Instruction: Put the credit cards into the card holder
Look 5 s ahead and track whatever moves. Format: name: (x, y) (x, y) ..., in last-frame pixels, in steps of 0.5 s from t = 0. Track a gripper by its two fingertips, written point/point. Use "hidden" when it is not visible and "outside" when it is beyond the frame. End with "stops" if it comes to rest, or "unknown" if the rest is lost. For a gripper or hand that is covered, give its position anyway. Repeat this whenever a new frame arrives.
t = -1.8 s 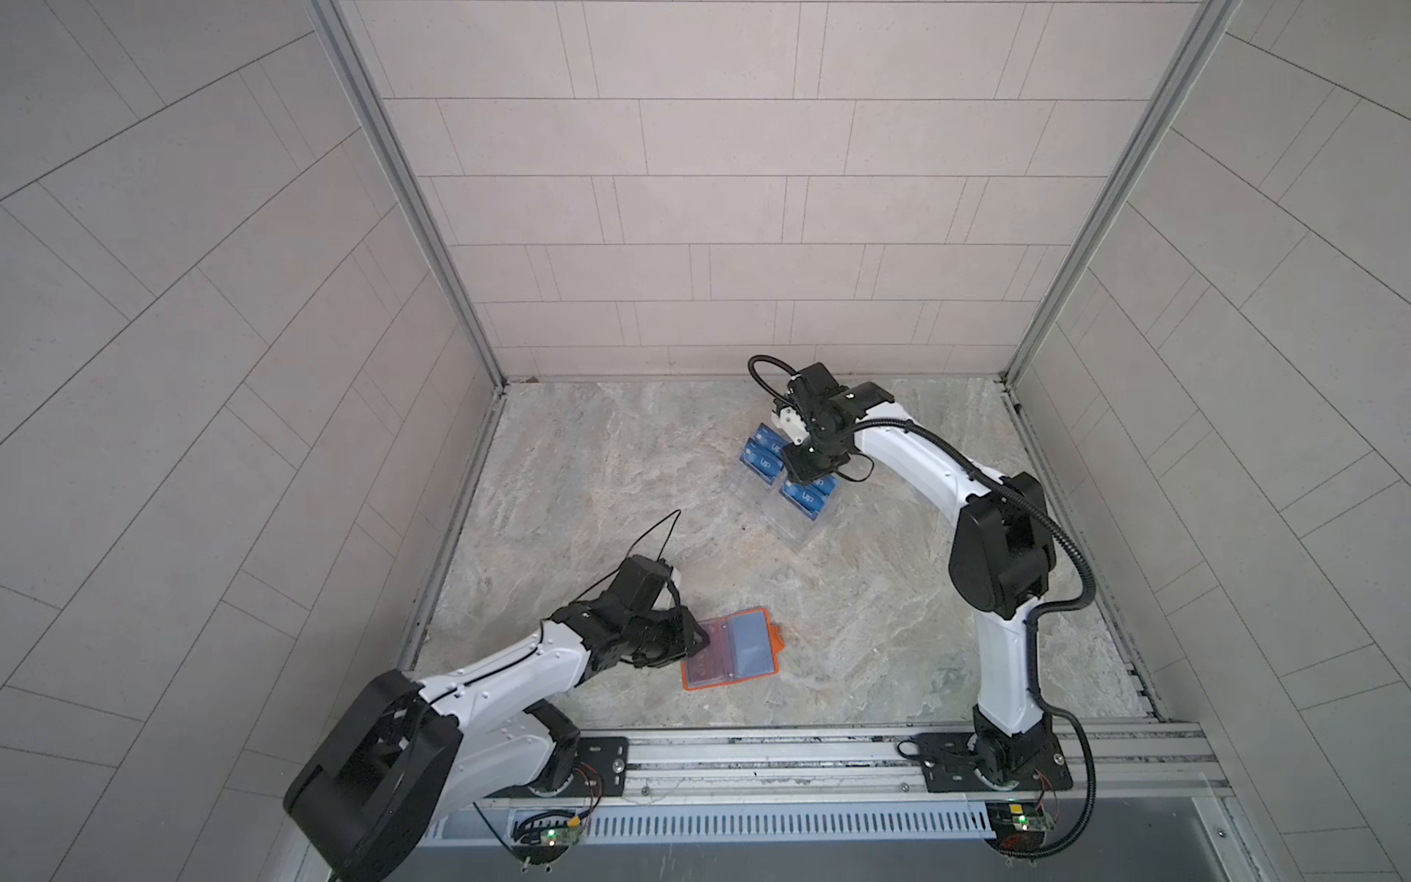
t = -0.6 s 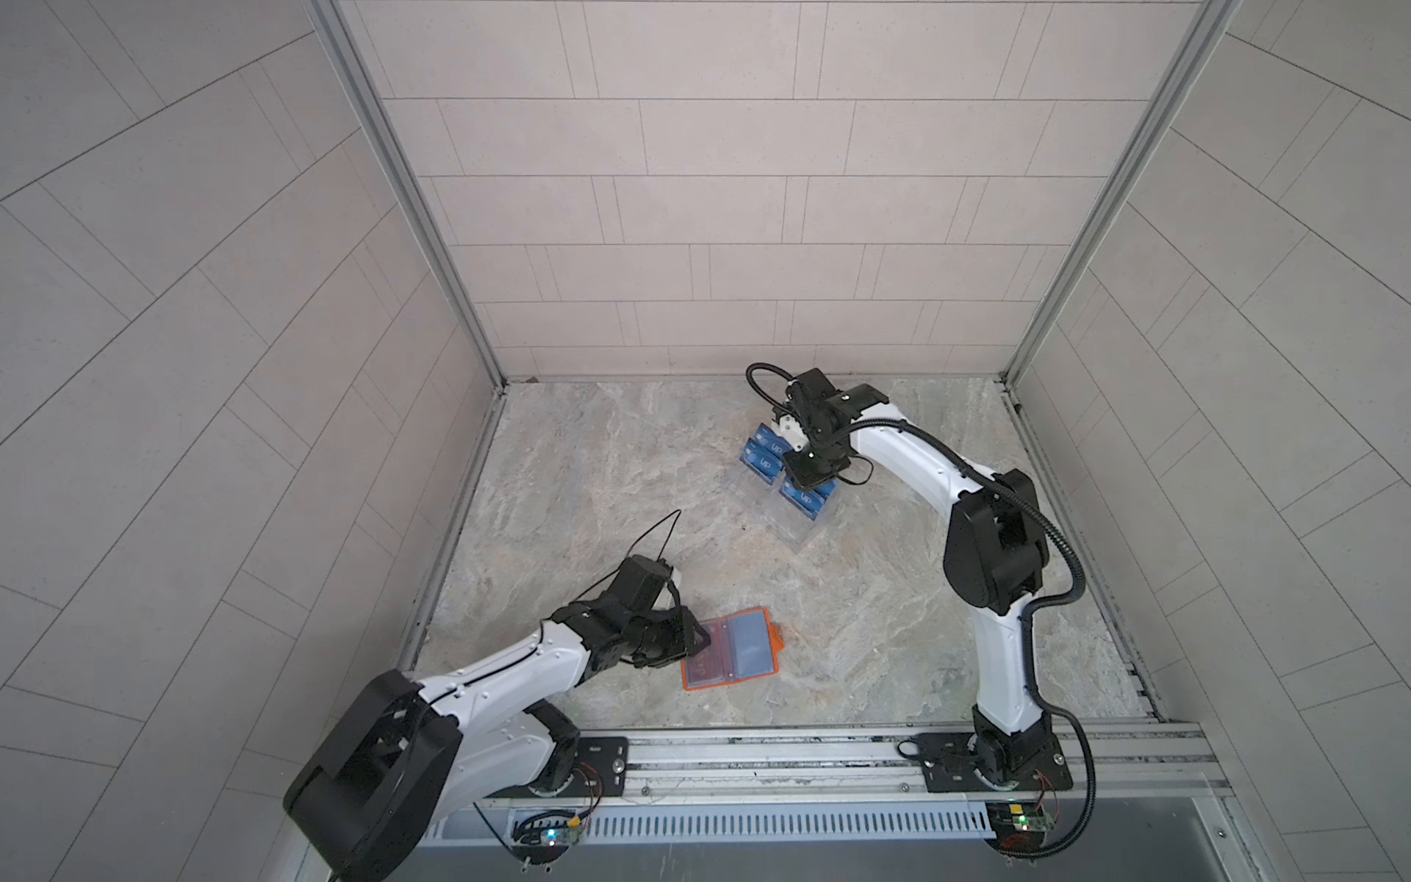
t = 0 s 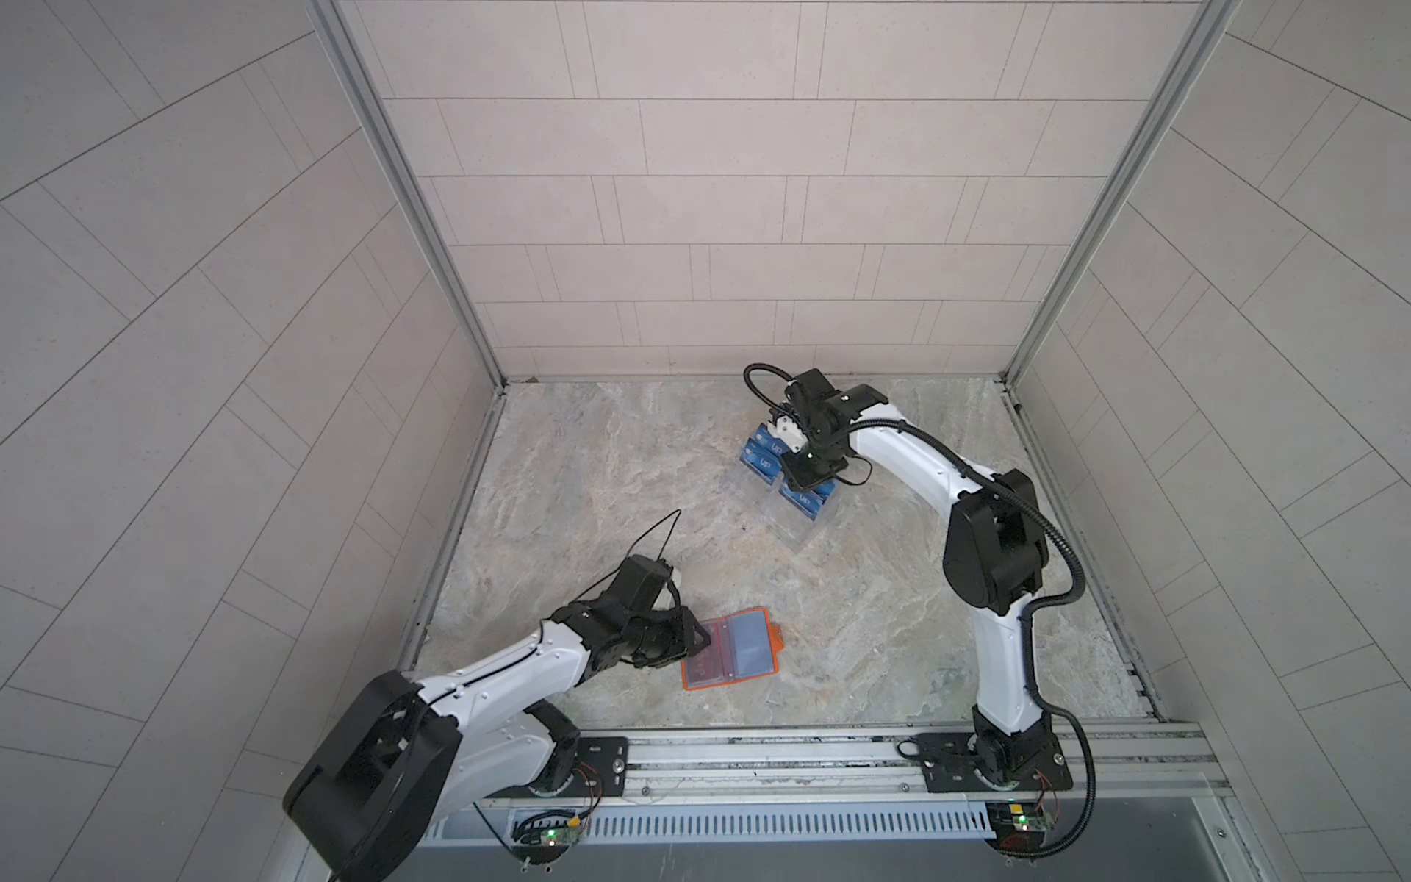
blue credit card: (802, 498) (802, 498) (802, 498) (788, 514) (774, 530) (755, 587) (739, 641) stops
right gripper: (794, 492)/(802, 485) (796, 492)/(802, 487) (796, 492)/(800, 487) (788, 506)/(789, 500) (780, 520)/(778, 513) (761, 573)/(757, 567) (743, 625)/(739, 619) stops

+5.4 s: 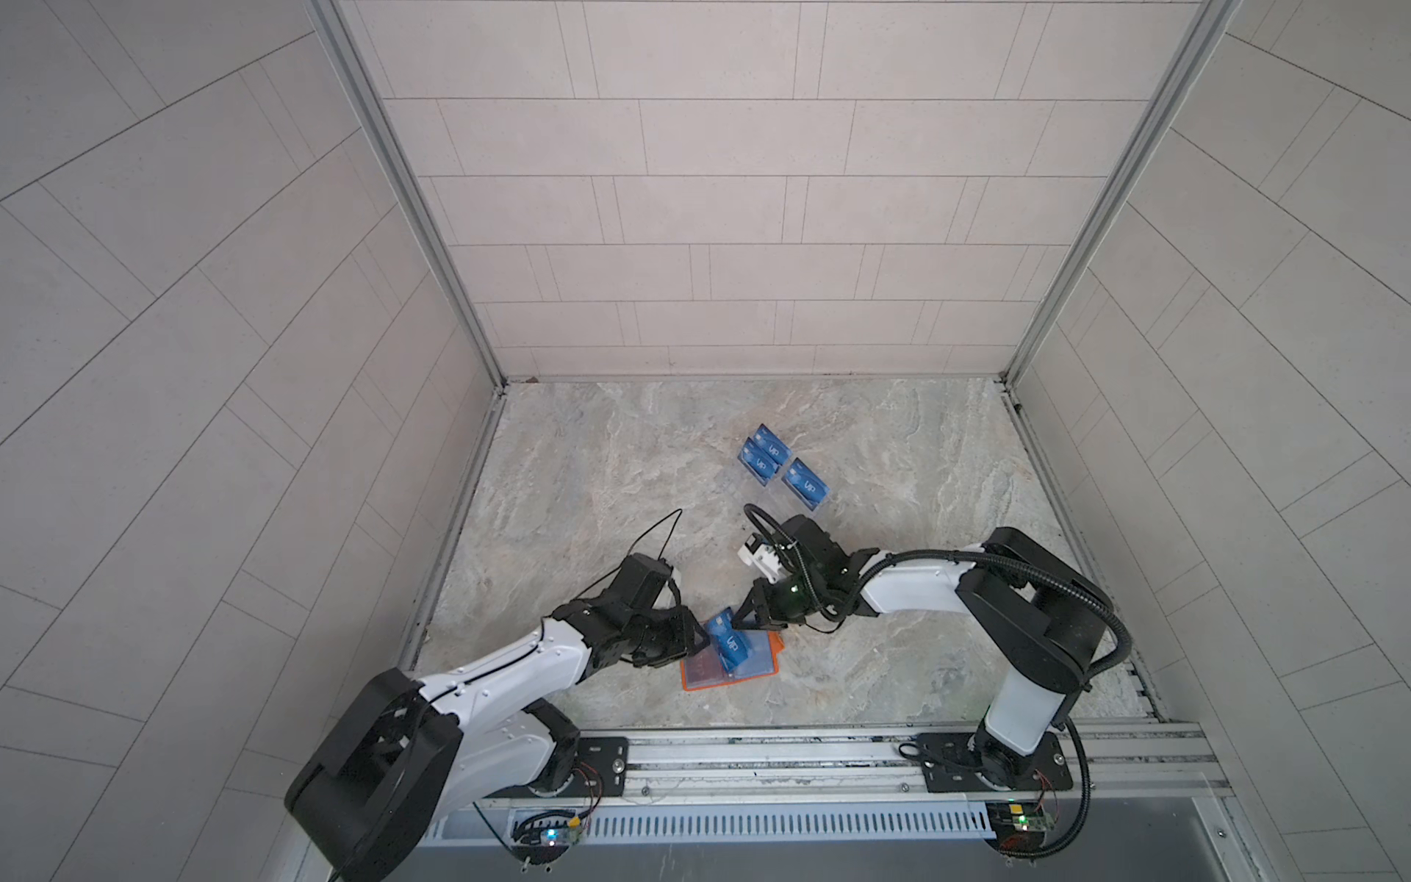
right gripper: (734, 628)/(732, 622) (730, 632)/(728, 625) (729, 636)/(727, 629) (728, 644)/(725, 637) (724, 652)/(724, 644) (717, 654)/(716, 646) (713, 653)/(711, 646) (717, 655)/(712, 646) (717, 655)/(712, 646) (710, 659)/(705, 650) (722, 660)/(716, 650)

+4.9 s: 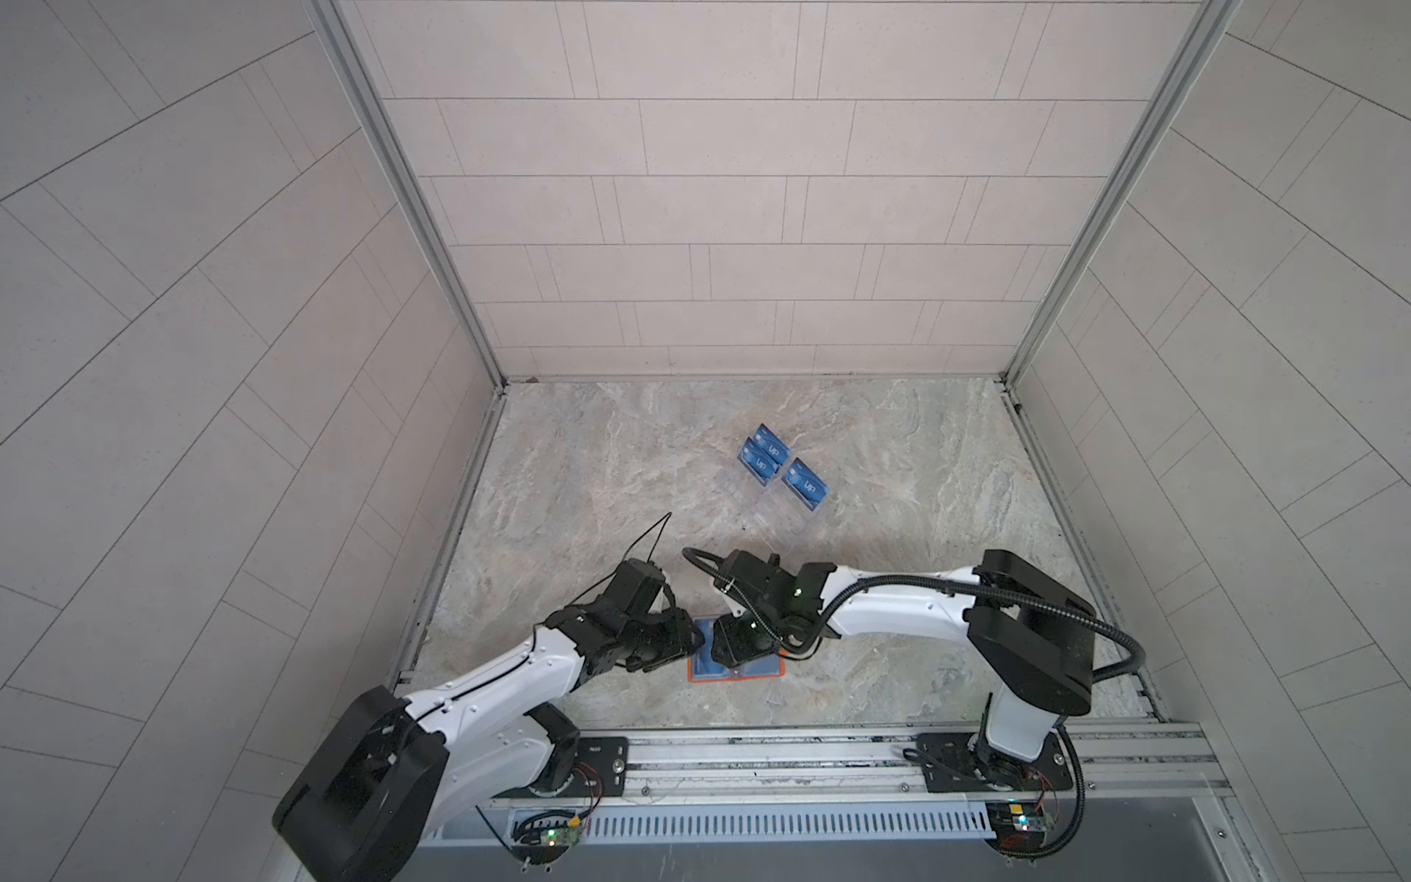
left gripper: (703, 642)/(701, 633) (703, 644)/(701, 633) (717, 644)/(714, 635) (723, 639)/(721, 631) (730, 637)/(728, 628) (712, 635)/(714, 624) (703, 639)/(708, 631) (727, 636)/(733, 631) (744, 644)/(751, 636) stops
right gripper: (717, 661)/(712, 653) (743, 655)/(734, 642) (752, 655)/(743, 642) (752, 653)/(741, 642) (752, 653)/(739, 639) (767, 648)/(754, 631) (774, 633)/(756, 617) (794, 620)/(778, 606) (797, 623)/(780, 610) (784, 628)/(769, 616) (769, 627)/(757, 618)

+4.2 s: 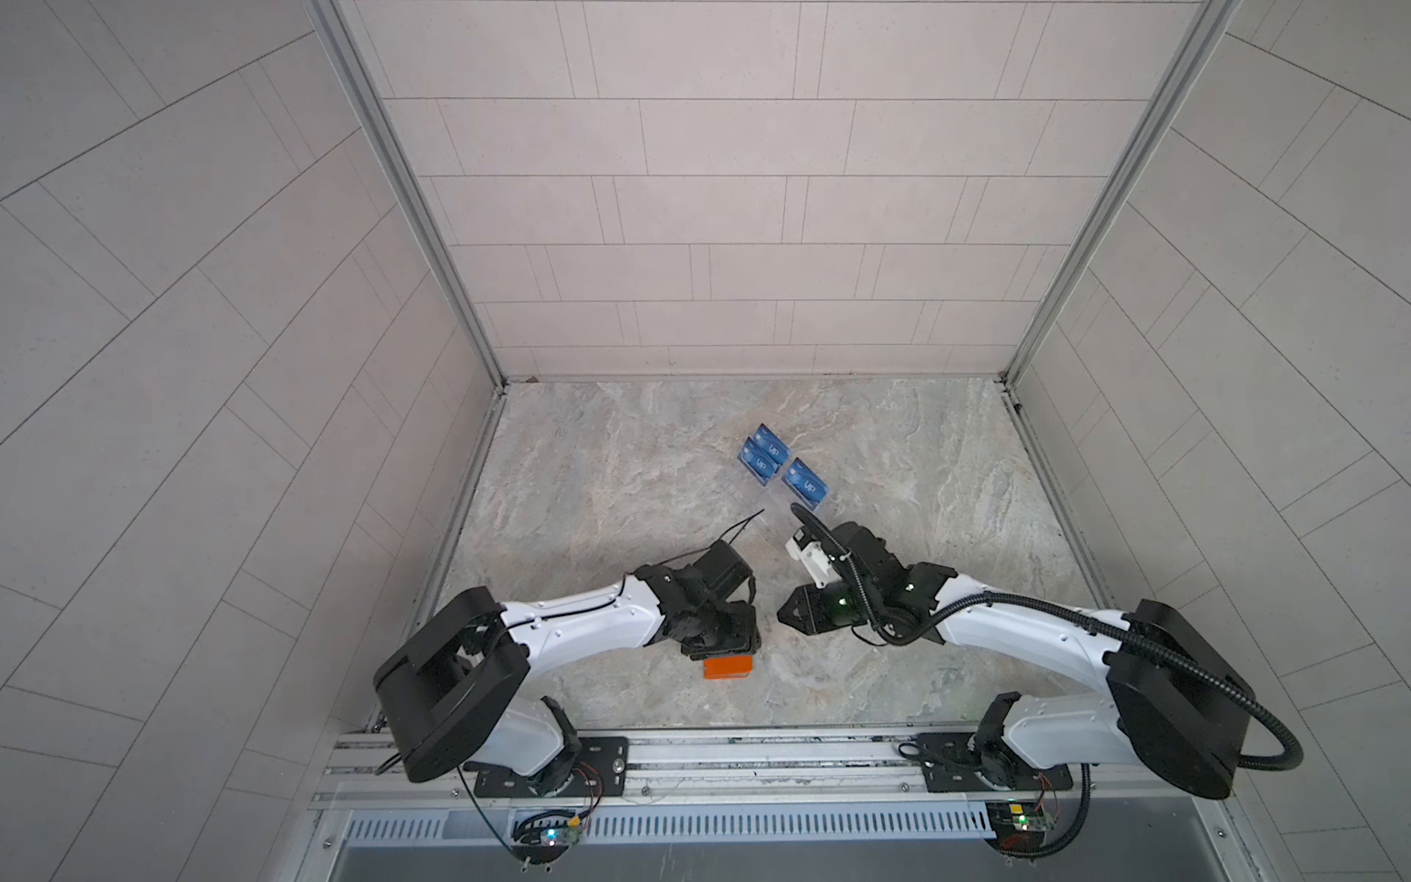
left gripper: (750, 650)/(756, 639) (741, 647)/(747, 634) (732, 643)/(737, 629) (723, 639)/(728, 624) (712, 648)/(717, 631) stops
right gripper: (794, 628)/(776, 615) (778, 628)/(764, 617) (763, 627)/(753, 618) (747, 626)/(741, 620) (747, 626)/(741, 620) (752, 629)/(744, 621) (753, 635)/(745, 626) (752, 642)/(745, 633) stops

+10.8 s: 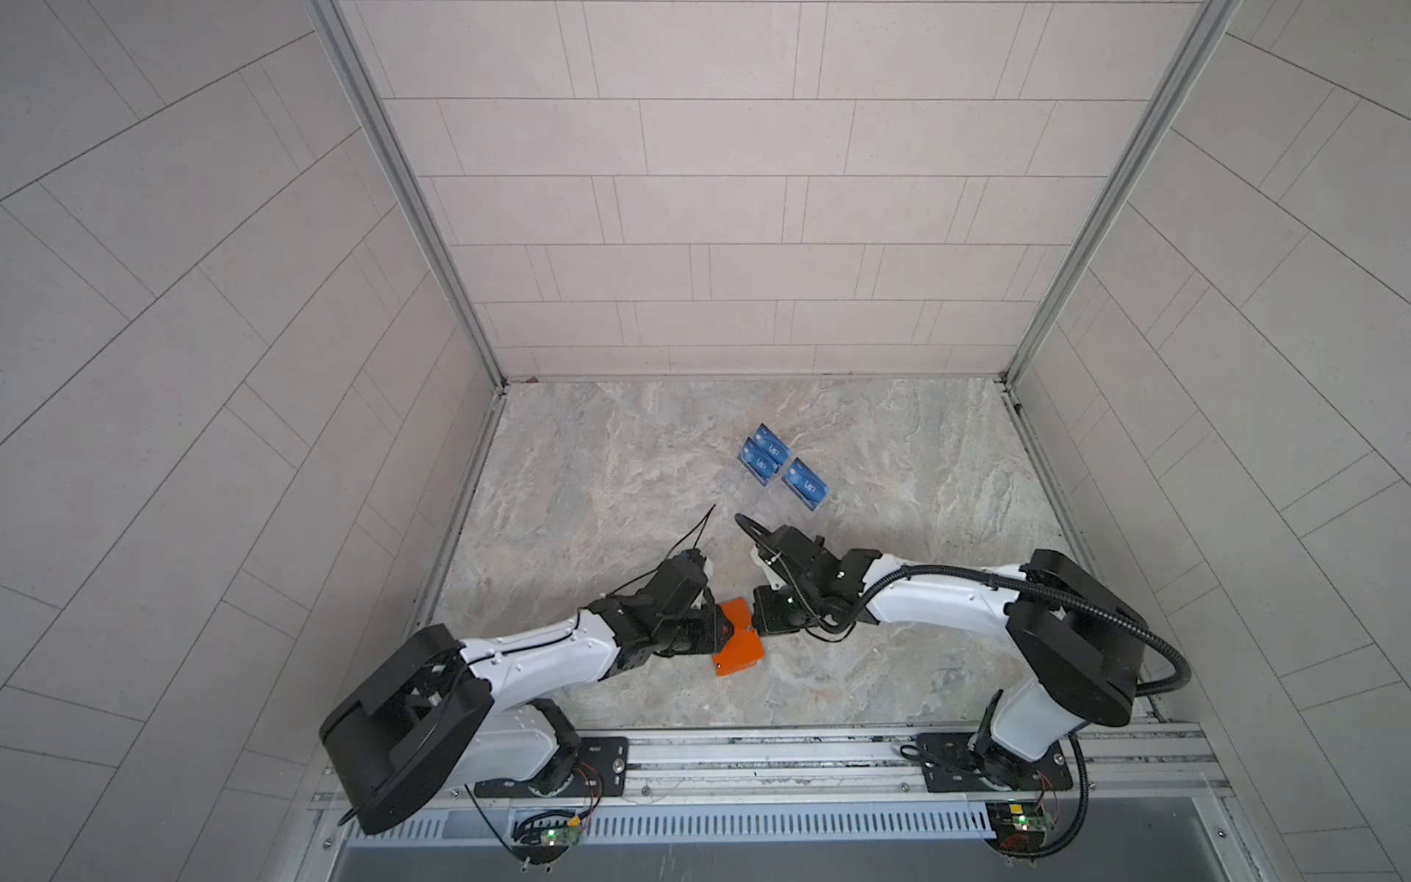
orange card holder: (734, 637) (725, 642) (712, 646) stops
left gripper: (721, 650)/(732, 626) (715, 650)/(727, 631) (697, 666)/(705, 648) (703, 673)/(708, 650) (703, 670)/(708, 648) (698, 666)/(704, 647) (688, 659)/(697, 642) stops
right gripper: (763, 635)/(754, 626) (757, 643)/(748, 633) (745, 655)/(736, 642) (750, 653)/(741, 639) (739, 648)/(728, 637) stops

